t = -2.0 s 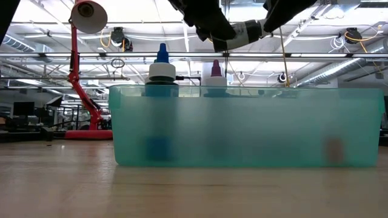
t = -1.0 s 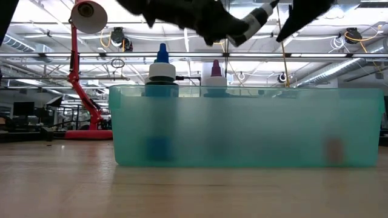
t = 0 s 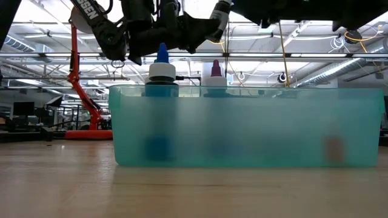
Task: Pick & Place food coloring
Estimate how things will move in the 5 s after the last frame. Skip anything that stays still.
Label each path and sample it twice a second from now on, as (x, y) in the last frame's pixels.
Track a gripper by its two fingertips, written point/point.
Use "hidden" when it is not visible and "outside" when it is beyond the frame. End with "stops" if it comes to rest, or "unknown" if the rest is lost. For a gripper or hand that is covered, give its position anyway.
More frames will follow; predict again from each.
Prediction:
black food coloring bottle: (219, 18) (219, 20) (219, 21) (229, 14) (238, 7) (241, 16) (234, 52) (227, 87) (227, 108) (237, 108) (237, 108)
robot's left gripper: (220, 22)/(220, 20) (220, 25)/(220, 23) (221, 25)/(220, 22) (220, 25)/(218, 18) (193, 17)/outside (190, 18)/outside (190, 20)/outside (190, 21)/(184, 1) (190, 21)/(184, 1) (189, 19)/outside (145, 22)/(128, 4)
robot's right gripper: outside/(234, 7) outside/(226, 3) (221, 2)/(222, 9) (223, 0)/(222, 3) outside outside (211, 38)/(206, 45) (212, 67)/(206, 72) (217, 67)/(207, 78) outside/(224, 18) outside/(293, 4)

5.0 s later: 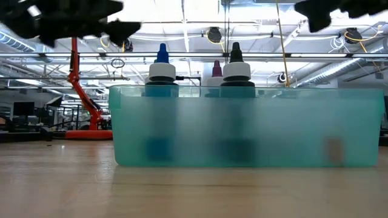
robot's left gripper: (145, 22)/(128, 4) (113, 43)/(98, 27) (105, 43)/(85, 27) (106, 64)/(88, 51) (107, 67)/(95, 55) stops
robot's right gripper: outside/(293, 4) (323, 12)/(308, 26) (317, 36)/(302, 48) (312, 45)/(299, 55) (311, 44)/(298, 58) stops

